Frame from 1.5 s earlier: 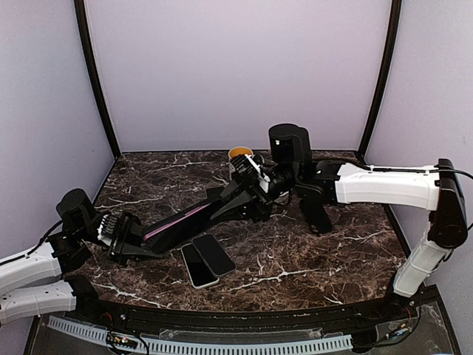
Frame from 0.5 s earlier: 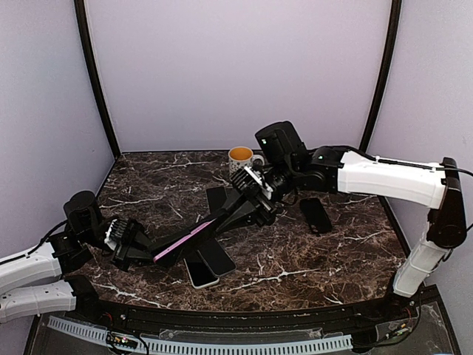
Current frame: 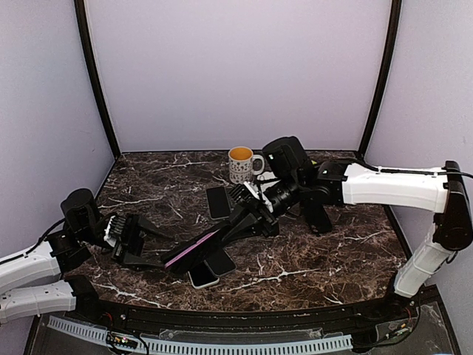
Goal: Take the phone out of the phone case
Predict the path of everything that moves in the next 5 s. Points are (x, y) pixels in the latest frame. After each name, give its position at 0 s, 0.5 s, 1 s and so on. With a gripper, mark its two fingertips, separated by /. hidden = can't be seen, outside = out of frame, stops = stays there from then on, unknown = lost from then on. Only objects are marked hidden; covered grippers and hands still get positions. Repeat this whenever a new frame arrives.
purple phone: (196, 248) (202, 230) (208, 212) (204, 214) (199, 216) (195, 217) (190, 219) (188, 219) (194, 221) (199, 222) (198, 221)
black phone case: (196, 248) (202, 230) (208, 211) (204, 213) (199, 215) (195, 217) (190, 218) (188, 219) (194, 220) (199, 221) (198, 220)
robot's left gripper: (173, 237)/(165, 264) (168, 226)/(166, 251) (170, 228)/(167, 249) (170, 227)/(167, 249) (170, 226)/(167, 250) (170, 224)/(166, 252) (171, 218)/(169, 249) (171, 222)/(171, 241) (172, 223)/(172, 236) (173, 223)/(174, 235) (174, 220)/(175, 232)
robot's right gripper: (223, 240)/(220, 236) (239, 217)/(237, 213) (236, 211)/(235, 206) (233, 209)/(232, 204) (231, 215)/(229, 210) (226, 219)/(224, 214) (220, 225)/(218, 220) (214, 222)/(214, 217) (221, 224)/(220, 219) stops

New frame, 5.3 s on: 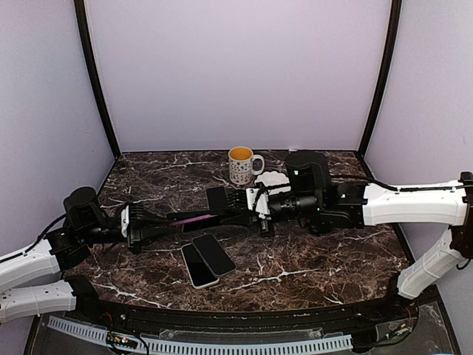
purple phone: (198, 220) (198, 220) (197, 221) (200, 222) (203, 223) (211, 235) (212, 240) stops
black phone case: (198, 220) (198, 220) (197, 220) (201, 221) (205, 222) (213, 234) (213, 240) stops
robot's left gripper: (175, 222)/(175, 230) (176, 224)/(176, 229) (176, 225)/(177, 229) (174, 223)/(174, 227) (177, 227)/(177, 230) (189, 236)/(189, 240) (189, 241)/(189, 244) (189, 240)/(189, 244) (189, 239)/(188, 243) stops
robot's right gripper: (221, 221)/(221, 216) (221, 222)/(221, 217) (221, 223)/(220, 218) (221, 237)/(222, 200) (220, 215)/(230, 179) (195, 210)/(209, 185) (195, 229)/(203, 212) (194, 235)/(200, 222) (194, 234)/(198, 224) (195, 234)/(197, 230) (195, 233)/(196, 230)

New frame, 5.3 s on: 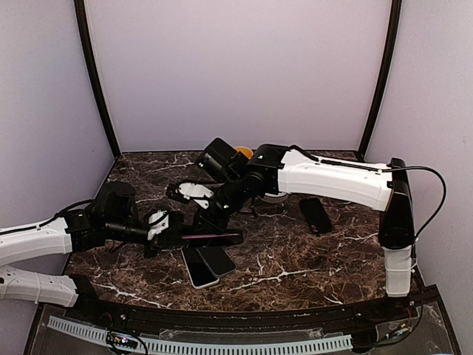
purple phone: (210, 237) (209, 237) (209, 236) (208, 233) (203, 228) (199, 223) stops
black phone case: (211, 237) (211, 235) (213, 234) (224, 232) (252, 231) (275, 230) (285, 228) (295, 224) (298, 218) (294, 214) (292, 214)
robot's left gripper: (187, 236)/(187, 239) (186, 234)/(186, 238) (186, 233)/(186, 237) (186, 232)/(186, 236) (183, 234)/(183, 237) (179, 224)/(180, 227) stops
robot's right gripper: (195, 233)/(196, 230) (195, 232)/(197, 229) (199, 231)/(200, 228) (203, 230)/(204, 227) (234, 226)/(236, 223) (264, 217)/(267, 216) (281, 211)/(284, 211) (300, 205)/(303, 206) (300, 201)/(303, 202) (294, 197)/(296, 198) (293, 197)/(295, 198)

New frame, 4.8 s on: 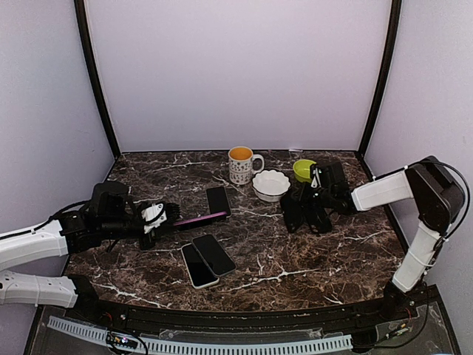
purple phone: (197, 221) (197, 221) (197, 219) hidden hidden hidden (188, 206) stops
robot's left gripper: (177, 224)/(178, 227) (177, 224)/(178, 227) (178, 222)/(178, 225) (172, 200)/(174, 202) (169, 197)/(171, 199) (180, 198)/(182, 200) (191, 213)/(196, 218) (201, 208)/(209, 214) (171, 177)/(195, 193) (142, 182)/(166, 198) (142, 183)/(166, 199)
robot's right gripper: (292, 196)/(295, 198) (291, 209)/(307, 212) (301, 171)/(323, 173) (297, 174)/(319, 176) (299, 177)/(320, 179) (302, 176)/(323, 177) (304, 178)/(325, 179) (304, 177)/(326, 178) (270, 195)/(296, 188) (218, 240)/(243, 227) (209, 262)/(234, 249)

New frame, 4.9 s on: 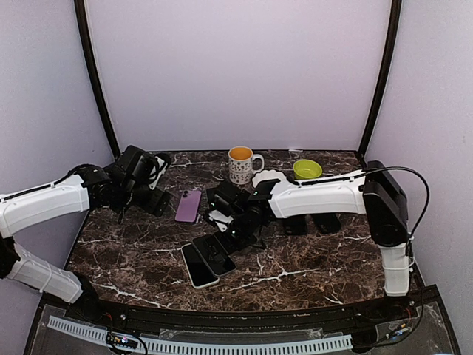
black phone in clear case: (214, 255) (214, 255) (214, 255) (214, 255) (214, 250) (215, 241) (214, 211) (217, 184) (217, 167) (215, 163) (211, 160)
robot's left gripper: (142, 184)/(166, 199) (142, 181)/(166, 197) (142, 181)/(166, 196) (142, 181)/(166, 196) (142, 182)/(166, 197) (145, 180)/(168, 195) (148, 173)/(172, 184) (165, 152)/(182, 155) (179, 149)/(187, 148) (192, 152)/(194, 149) (195, 155)/(196, 154)
robot's right gripper: (209, 261)/(234, 248) (207, 266)/(232, 253) (205, 267)/(229, 254) (208, 268)/(228, 256) (210, 266)/(228, 253) (210, 254)/(229, 239) (211, 226)/(231, 209) (218, 206)/(239, 187) (218, 194)/(239, 173) (213, 191)/(234, 168) (207, 188)/(228, 165)

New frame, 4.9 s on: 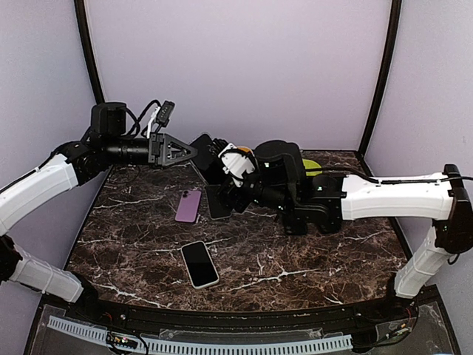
black phone in clear case: (211, 160) (208, 159) (204, 143) (206, 141) (206, 141) (206, 162) (220, 205) (219, 232) (214, 239) stops
robot's left gripper: (194, 154)/(196, 153) (191, 155)/(192, 155) (180, 136)/(181, 136) (180, 129)/(180, 130) (181, 132)/(181, 132) (180, 136)/(176, 146) (167, 169)/(165, 202) (181, 208)/(175, 239) (188, 224)/(183, 247) (191, 235)/(186, 254) (192, 237)/(189, 250)
robot's right gripper: (208, 187)/(228, 164) (206, 184)/(233, 158) (232, 161)/(247, 149) (225, 157)/(227, 151) (220, 151)/(220, 150) (220, 167)/(220, 165) (234, 208)/(234, 205) (236, 230)/(236, 226) (236, 234)/(234, 230) (230, 232)/(229, 228) (229, 233)/(228, 229)

